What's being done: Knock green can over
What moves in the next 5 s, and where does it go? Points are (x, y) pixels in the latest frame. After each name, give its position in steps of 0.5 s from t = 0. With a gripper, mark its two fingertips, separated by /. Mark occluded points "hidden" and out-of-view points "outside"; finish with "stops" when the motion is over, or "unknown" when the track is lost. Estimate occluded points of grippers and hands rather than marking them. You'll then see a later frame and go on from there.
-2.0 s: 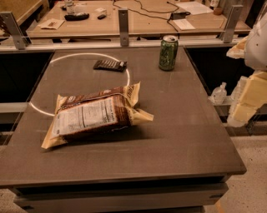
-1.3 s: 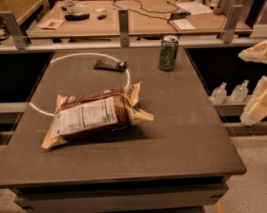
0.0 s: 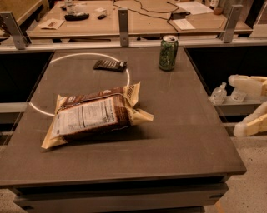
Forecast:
robot gripper: (237, 131)/(231, 80) (235, 130)/(229, 79) (222, 118)/(220, 73) (210, 108)/(222, 69) (200, 101)/(224, 68) (196, 97)/(225, 68) (190, 89)/(221, 63) (181, 81)/(214, 57) (172, 77)/(205, 54) (164, 72)/(198, 50) (160, 67)/(193, 47)

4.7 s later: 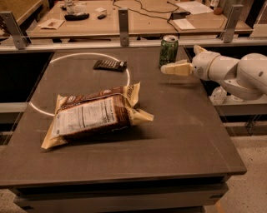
green soda can: (168, 53) (168, 53) (168, 53) (169, 52) (171, 51) (173, 52) (179, 55) (174, 58) (175, 55) (177, 51) (175, 50)
robot gripper: (163, 69)/(196, 48) (158, 67)/(190, 46) (151, 66)/(180, 45) (155, 63)/(177, 45) (158, 59)/(174, 45) (162, 58)/(173, 46) (166, 62)/(176, 48) (163, 69)/(168, 51) (164, 68)/(166, 47) (165, 65)/(167, 42) (163, 64)/(164, 40)

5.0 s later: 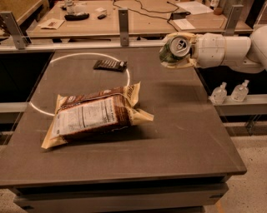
green soda can: (175, 50) (174, 55) (173, 56) (171, 54) (171, 52) (171, 53) (171, 54) (170, 58) (169, 56) (169, 49) (166, 55)
robot gripper: (163, 64)/(164, 40) (164, 68)/(162, 43) (165, 66)/(159, 45) (166, 60)/(158, 45) (166, 57)/(158, 44) (165, 56)/(157, 46) (164, 52)/(157, 51) (162, 56)/(155, 58) (161, 53)/(155, 58) (161, 46)/(156, 53) (160, 50)/(154, 59)

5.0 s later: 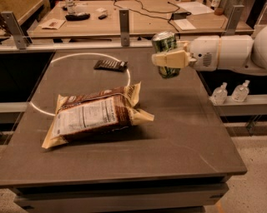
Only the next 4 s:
green soda can: (166, 55) (164, 63) (162, 69) (161, 74) (161, 77) (161, 80) (161, 82) (164, 82) (168, 83)
robot gripper: (160, 50)/(154, 59) (158, 56)/(152, 69) (157, 62)/(152, 76) (157, 66)/(152, 81) (157, 69)/(151, 85) (157, 71)/(151, 87) (157, 73)/(151, 89) (162, 71)/(157, 94) (170, 64)/(169, 106)

